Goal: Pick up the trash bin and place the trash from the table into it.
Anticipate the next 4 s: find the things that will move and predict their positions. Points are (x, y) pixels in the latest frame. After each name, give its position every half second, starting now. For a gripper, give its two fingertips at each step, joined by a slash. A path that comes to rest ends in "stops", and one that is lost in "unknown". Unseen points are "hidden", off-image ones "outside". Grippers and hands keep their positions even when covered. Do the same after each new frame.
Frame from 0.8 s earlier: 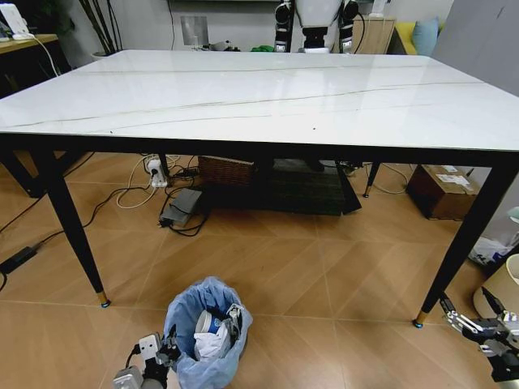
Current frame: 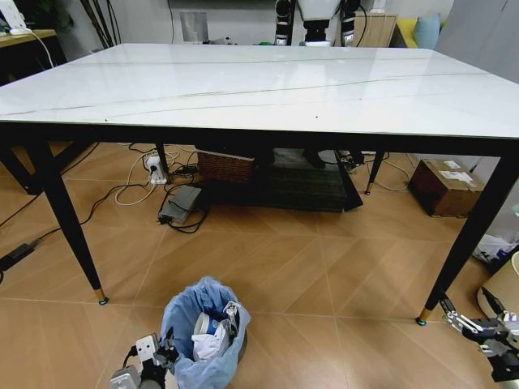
trash bin with blue liner: (206, 335) (205, 331) (212, 327) (220, 323) stops
robot's left gripper: (171, 331)/(171, 331) (171, 328)/(171, 328) (166, 329)/(179, 324) (159, 328)/(187, 317) (156, 321)/(187, 311) (131, 319)/(166, 310) (119, 323)/(155, 313) stops

